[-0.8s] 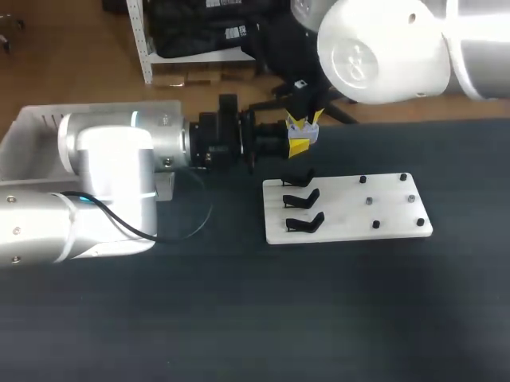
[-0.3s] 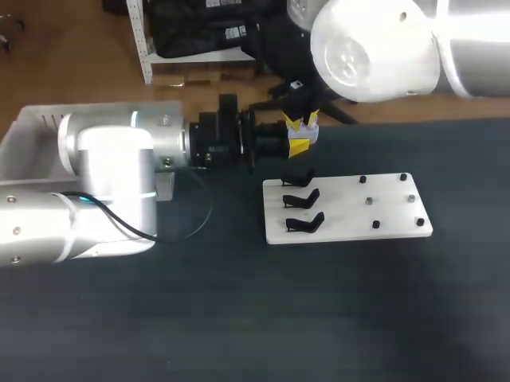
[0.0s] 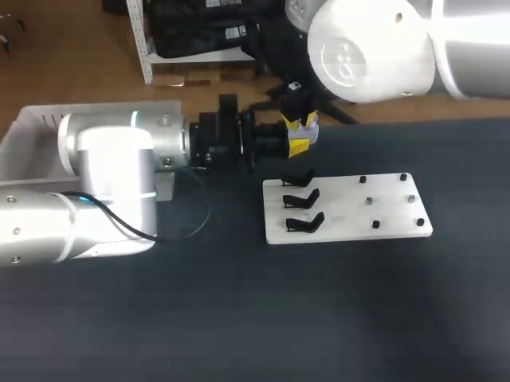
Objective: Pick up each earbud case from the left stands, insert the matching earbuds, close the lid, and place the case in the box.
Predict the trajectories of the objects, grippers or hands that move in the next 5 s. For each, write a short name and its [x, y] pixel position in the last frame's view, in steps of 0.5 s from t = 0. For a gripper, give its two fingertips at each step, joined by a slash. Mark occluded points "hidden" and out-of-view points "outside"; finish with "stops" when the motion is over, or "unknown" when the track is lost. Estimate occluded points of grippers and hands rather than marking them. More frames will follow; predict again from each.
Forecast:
lavender earbud case: [303, 130] [303, 130] [303, 130] [304, 130] [304, 130] [304, 130] [303, 129] [303, 129] [303, 131] [301, 129] [262, 125]
robot's left gripper: [306, 133]/[307, 142] [305, 133]/[307, 142] [306, 133]/[308, 142] [306, 133]/[307, 142] [306, 132]/[308, 141] [306, 133]/[308, 142] [306, 133]/[307, 142] [306, 133]/[307, 142] [306, 133]/[308, 142] [306, 133]/[307, 142] [271, 109]/[273, 119]
robot's right gripper: [296, 127]/[303, 124] [296, 128]/[303, 124] [298, 130]/[304, 126] [295, 132]/[305, 126] [293, 131]/[305, 123] [294, 127]/[307, 119] [298, 100]/[313, 93] [308, 101]/[325, 94] [306, 112]/[324, 105] [309, 112]/[342, 104] [343, 111]/[392, 102]

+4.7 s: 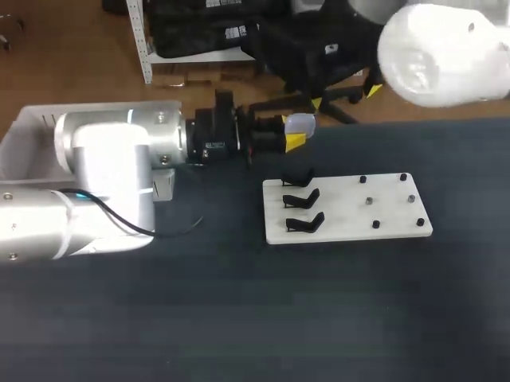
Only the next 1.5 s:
lavender earbud case: [300, 127] [237, 124] [174, 122] [112, 119]
robot's left gripper: [302, 127]/[304, 136] [239, 99]/[241, 109] [144, 94]/[149, 103] [111, 120]/[116, 127]
robot's right gripper: [319, 104]/[366, 94] [348, 133]/[399, 124] [320, 167]/[372, 160] [311, 169]/[366, 161]

